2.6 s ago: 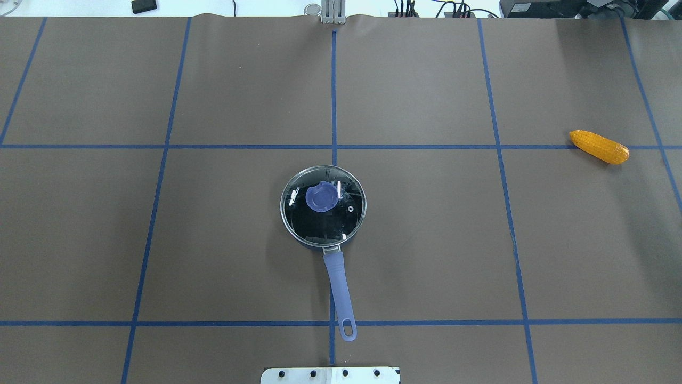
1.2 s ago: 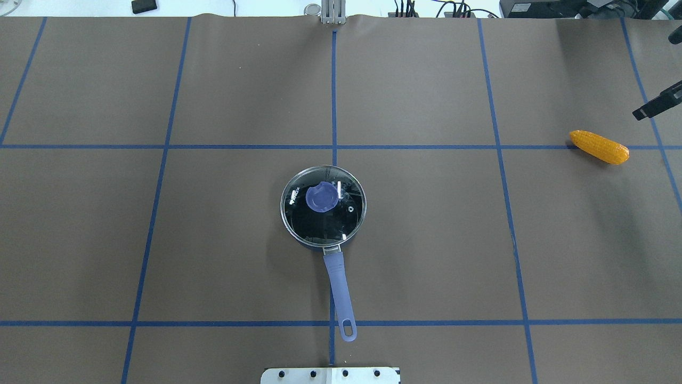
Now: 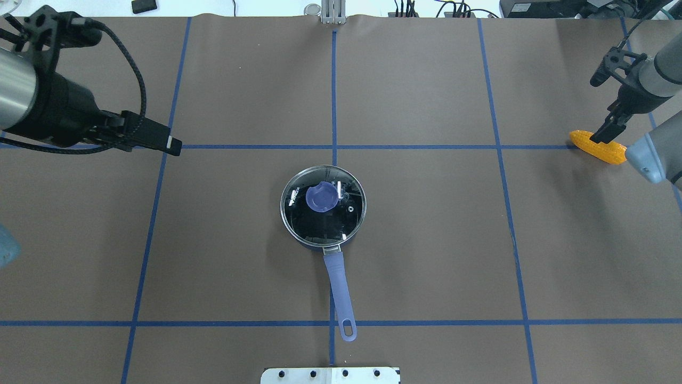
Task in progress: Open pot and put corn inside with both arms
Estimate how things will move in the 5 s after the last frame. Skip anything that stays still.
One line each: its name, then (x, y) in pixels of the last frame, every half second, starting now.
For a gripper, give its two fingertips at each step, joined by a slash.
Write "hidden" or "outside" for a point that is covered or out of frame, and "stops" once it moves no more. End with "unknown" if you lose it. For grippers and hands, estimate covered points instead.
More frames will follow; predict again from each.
yellow corn cob: (599, 147) (599, 147) (599, 147) (599, 147) (598, 146) (595, 140) (602, 125) (605, 112) (609, 108) stops
robot's left gripper: (136, 144)/(180, 148) (197, 165)/(247, 167) (207, 173)/(257, 175) (208, 174)/(258, 176) (210, 177)/(261, 179) (234, 189)/(285, 193) (274, 190)/(323, 194) (290, 181)/(338, 186) (297, 172)/(341, 179) stops
robot's right gripper: (595, 139)/(612, 111) (600, 150)/(616, 123) (598, 155)/(613, 128) (597, 154)/(606, 137) (594, 152)/(601, 139) (590, 145)/(595, 134) (598, 128)/(604, 118) (601, 117)/(609, 106) (604, 113)/(612, 102) stops

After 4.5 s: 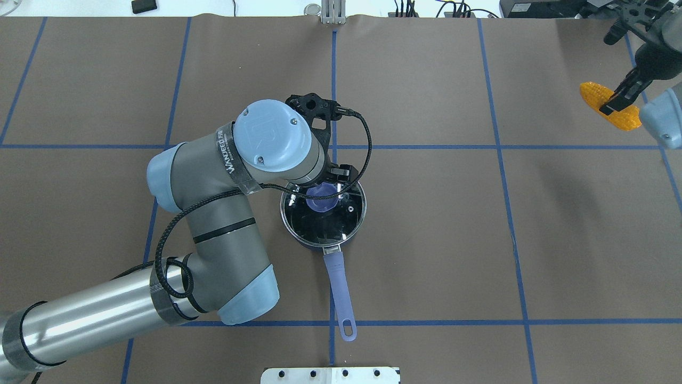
yellow corn cob: (611, 106) (611, 105) (613, 101) (610, 97) (592, 89) (568, 88) (547, 91) (521, 103) (484, 120) (423, 145) (388, 162)
glass lid with blue knob: (323, 205) (323, 205) (323, 205) (323, 205) (323, 205) (323, 205) (323, 205) (319, 202) (287, 187) (218, 161) (169, 150)
robot's left gripper: (300, 171)/(343, 179) (299, 174)/(341, 182) (298, 179)/(340, 186) (301, 191)/(344, 199) (302, 192)/(344, 201) (306, 193)/(342, 201) (309, 194)/(339, 200) (304, 189)/(335, 196) (261, 168)/(291, 178) (203, 145)/(230, 157) (138, 129)/(163, 143)
robot's right gripper: (605, 111)/(613, 100) (606, 110)/(614, 100) (607, 106)/(615, 95) (605, 103)/(613, 92) (586, 92)/(595, 82) (560, 91)/(570, 82) (538, 96)/(549, 87) (507, 109)/(519, 102) (468, 127)/(482, 121) (413, 147)/(428, 142) (371, 166)/(387, 162)

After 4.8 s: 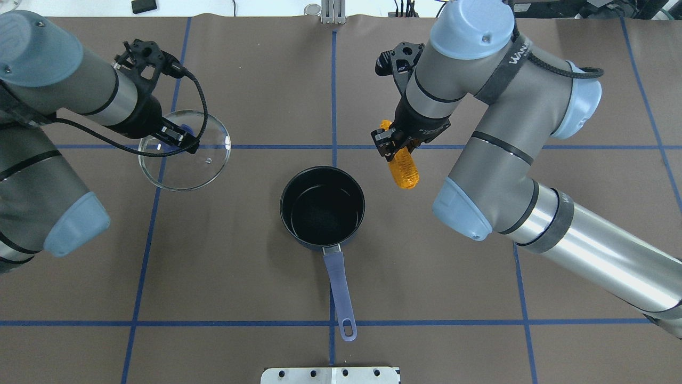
yellow corn cob: (399, 155) (376, 170) (354, 185) (332, 200) (329, 204) (326, 209) stops
glass lid with blue knob: (184, 150) (153, 150) (122, 150) (90, 150) (84, 157) (78, 163) (71, 171) (65, 177) stops
robot's left gripper: (168, 134)/(195, 148) (113, 125)/(136, 140) (88, 130)/(107, 145) (75, 135)/(94, 150) (71, 138)/(90, 153) (62, 149)/(79, 164) (54, 158)/(70, 173) (48, 163)/(65, 178) stops
robot's right gripper: (389, 157)/(405, 152) (356, 175)/(372, 170) (330, 187)/(346, 182) (324, 198)/(339, 192) (318, 203)/(336, 196) (307, 196)/(347, 182) (312, 178)/(354, 165) (314, 173)/(356, 161) stops

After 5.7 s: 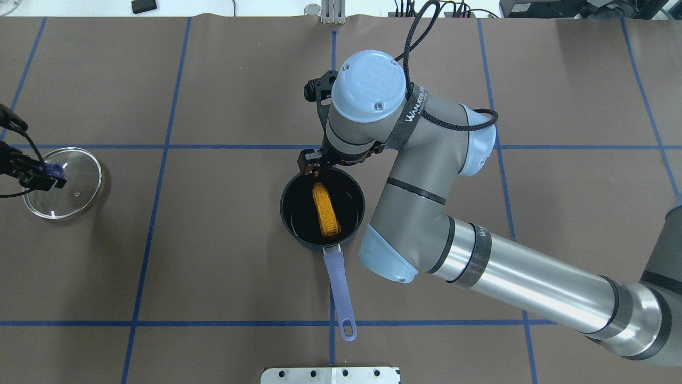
robot's left gripper: (46, 168)/(64, 183) (46, 167)/(65, 184) (49, 168)/(69, 187) (46, 159)/(66, 179) (15, 106)/(39, 126) outside outside outside outside outside outside
robot's right gripper: (317, 171)/(359, 158) (320, 169)/(361, 157) (348, 153)/(387, 139) (415, 123)/(451, 109) (482, 92)/(518, 79) (584, 64)/(620, 51) (668, 62)/outside outside outside outside outside

